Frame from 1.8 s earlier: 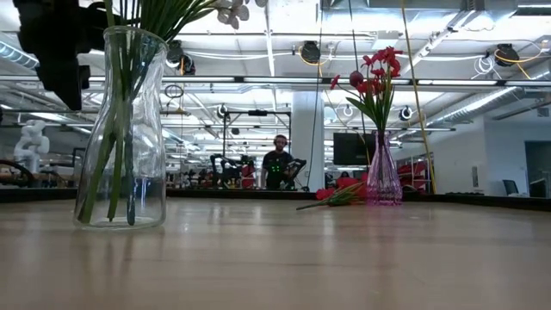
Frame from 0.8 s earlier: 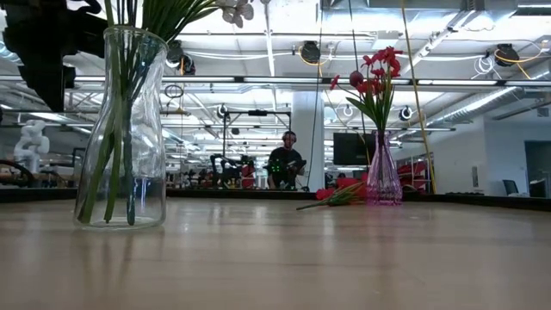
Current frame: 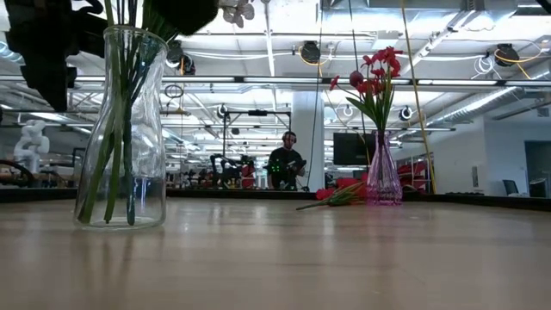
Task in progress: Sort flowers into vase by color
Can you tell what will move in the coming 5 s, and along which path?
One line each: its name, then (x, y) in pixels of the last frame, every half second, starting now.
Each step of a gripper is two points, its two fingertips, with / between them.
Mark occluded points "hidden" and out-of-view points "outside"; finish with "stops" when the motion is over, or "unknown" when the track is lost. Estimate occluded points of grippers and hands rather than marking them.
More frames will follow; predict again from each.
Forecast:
dark red tulip: hidden hidden hidden hidden (221, 190) (312, 203) (345, 195) (376, 101) (406, 45) (403, 27) (373, 9)
robot's left gripper: (61, 110)/(59, 99) (63, 111)/(61, 100) (67, 111)/(64, 101) (68, 111)/(64, 101) (68, 111)/(64, 101) (67, 111)/(64, 101) (77, 107)/(74, 96) (92, 101)/(93, 88) (98, 100)/(101, 87) (108, 99)/(111, 87) (111, 98)/(108, 88)
robot's right gripper: outside outside outside (145, 275)/(146, 274) (537, 111)/(537, 111) (528, 157)/(528, 157) (458, 197)/(458, 197) (419, 113)/(419, 113) (428, 74)/(428, 74) (431, 60)/(431, 60) (374, 34)/(374, 34)

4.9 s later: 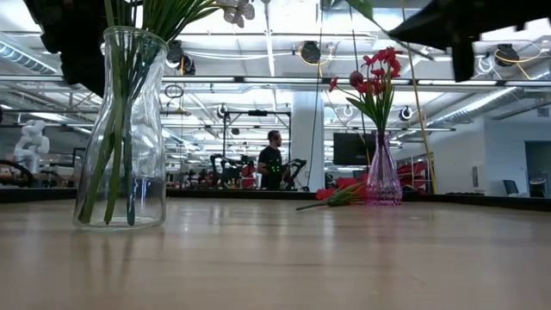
dark red tulip: (370, 13) (380, 0) (385, 13) (388, 25) (373, 35) (353, 51) (346, 62) (364, 35) (380, 28) (385, 106) (391, 184)
robot's right gripper: (391, 37)/(391, 37) (383, 35)/(383, 35) (403, 46)/(403, 46) (392, 66)/(392, 66) (380, 61)/(380, 61) (365, 87)/(365, 87) (360, 97)/(360, 97) (382, 38)/(382, 38) (369, 3)/(369, 3) (421, 110)/(421, 110) (510, 188)/(510, 189)

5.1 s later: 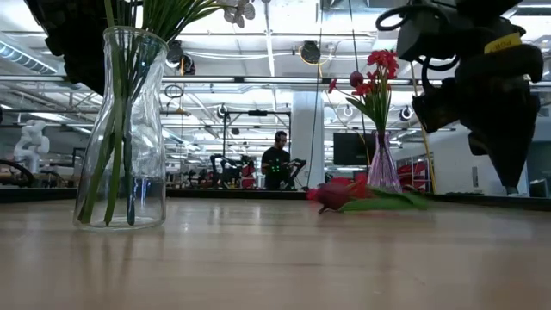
dark red tulip: (392, 200) (399, 204) (398, 204) (391, 201) (407, 133) (422, 66) (416, 45) (396, 56) (380, 37) (390, 30) (412, 36)
robot's right gripper: (508, 186)/(508, 188) (440, 175)/(440, 183) (422, 215)/(422, 216) (415, 215)/(415, 215) (385, 66)/(385, 66) (418, 36)/(418, 36) (427, 50)/(427, 50) (407, 63)/(407, 63) (350, 0)/(350, 0) (403, 23)/(403, 23) (411, 43)/(411, 43)

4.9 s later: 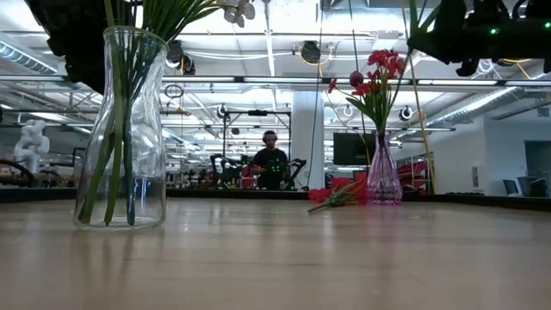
dark red tulip: (412, 36) (415, 35) (410, 32) (403, 32) (386, 62) (375, 83) (372, 98) (375, 99) (385, 100) (388, 100) (390, 100)
robot's right gripper: (408, 43)/(408, 43) (412, 37)/(412, 37) (407, 31)/(407, 31) (399, 29)/(399, 29) (382, 63)/(382, 63) (371, 89)/(371, 89) (371, 106)/(371, 106) (371, 103)/(372, 103) (376, 97)/(381, 98) (401, 76)/(409, 80) (419, 77)/(430, 86)

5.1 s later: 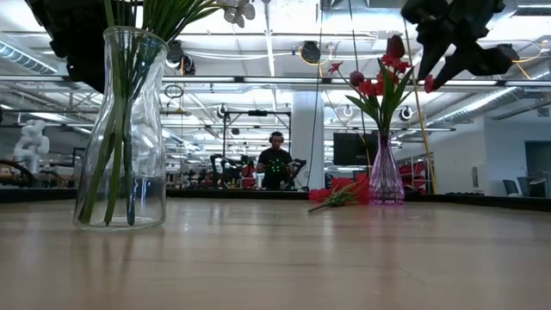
dense red flower bunch: (343, 194) (343, 194) (343, 194) (343, 194) (343, 194) (343, 194) (328, 196) (336, 199) (391, 155) (426, 107) (426, 73)
robot's left gripper: (120, 100)/(119, 92) (117, 100)/(116, 92) (118, 100)/(115, 93) (118, 100)/(114, 93) (118, 99)/(111, 92) (116, 97)/(110, 89) (116, 97)/(109, 89) (121, 96)/(116, 89) (136, 65)/(127, 53) (139, 61)/(126, 47) (122, 51)/(105, 36)
robot's right gripper: (419, 81)/(430, 89) (390, 112)/(398, 117) (335, 139)/(335, 139) (320, 165)/(327, 167) (315, 190)/(338, 194) (321, 212)/(336, 214) (324, 220)/(325, 220) (399, 222)/(399, 222) (447, 133)/(446, 133) (485, 130)/(485, 130) (470, 117)/(470, 118)

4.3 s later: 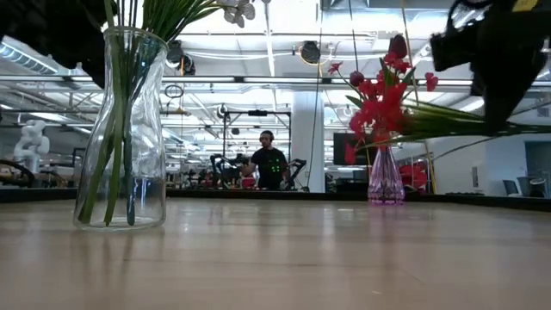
dark red tulip: (390, 100) (390, 100) (390, 100) (390, 100) (390, 100) (390, 100) (390, 100) (390, 100) (390, 100) (380, 102) (367, 106)
dense red flower bunch: (426, 121) (426, 87) (426, 53) (426, 19) (432, 18) (437, 17) (426, 19) (410, 22) (397, 31) (388, 51) (379, 69)
robot's left gripper: (142, 71)/(130, 59) (133, 63)/(121, 51) (121, 56)/(102, 41) (120, 64)/(102, 49) stops
robot's right gripper: (491, 135)/(490, 135) (474, 123)/(474, 123) (431, 59)/(431, 60) (428, 32)/(429, 33) (414, 24)/(414, 24) (440, 5)/(440, 5) (425, 26)/(425, 26) (399, 37)/(400, 38) (391, 48)/(391, 48) (379, 70)/(379, 71) (372, 95)/(373, 95)

